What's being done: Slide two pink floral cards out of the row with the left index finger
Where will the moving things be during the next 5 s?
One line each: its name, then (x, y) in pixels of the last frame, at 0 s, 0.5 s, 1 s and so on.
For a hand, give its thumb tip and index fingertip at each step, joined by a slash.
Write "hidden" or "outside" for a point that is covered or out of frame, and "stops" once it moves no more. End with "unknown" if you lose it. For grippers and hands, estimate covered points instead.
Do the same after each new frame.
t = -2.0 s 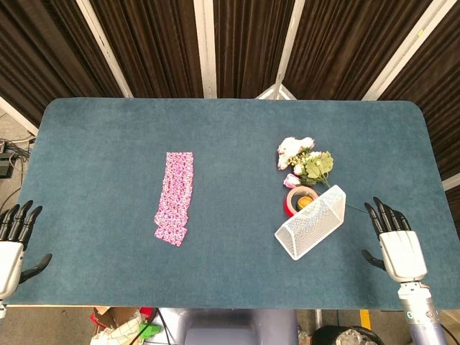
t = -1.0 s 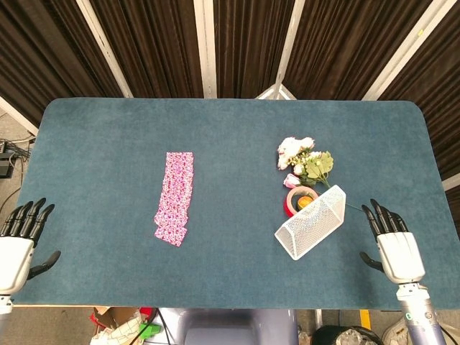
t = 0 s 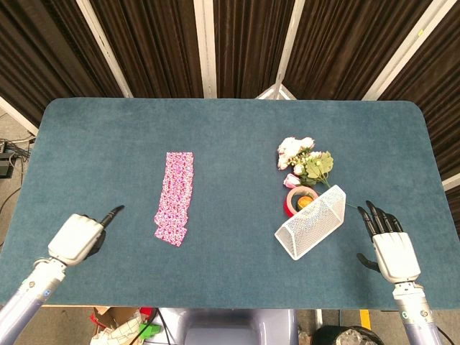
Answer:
pink floral card: (171, 234) (171, 234) (171, 234) (171, 234) (171, 233) (168, 238) (162, 246) (158, 258) (156, 265) stops
left robot hand: (103, 232)/(123, 206) (120, 247)/(139, 224) (135, 251)/(152, 231) (147, 253)/(163, 234) (154, 254)/(171, 234) (153, 258)/(169, 239) (147, 267)/(163, 248) (142, 277)/(158, 259) (141, 282)/(159, 264) (134, 260)/(153, 238) (131, 237)/(148, 213)

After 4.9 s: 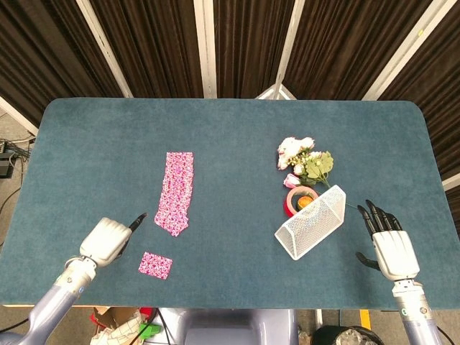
pink floral card: (171, 221) (171, 221) (171, 221) (171, 221) (171, 221) (164, 222) (160, 222) (160, 222) (159, 222) (153, 221) (142, 222)
left robot hand: (129, 239)/(146, 214) (141, 233)/(156, 211) (152, 236)/(167, 216) (153, 239)/(168, 218) (155, 240)/(170, 220) (141, 240)/(155, 220) (133, 240)/(147, 221) (142, 244)/(157, 223) (148, 243)/(163, 224) (140, 241)/(154, 221) (128, 240)/(140, 221)

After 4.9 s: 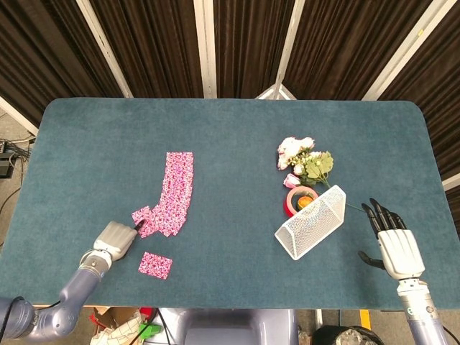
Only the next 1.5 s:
pink floral card: (146, 221) (126, 223) (119, 225) (119, 225)
left robot hand: (132, 240)/(144, 221) (112, 241)/(124, 221) (92, 246)/(102, 226) (99, 245)/(114, 216)

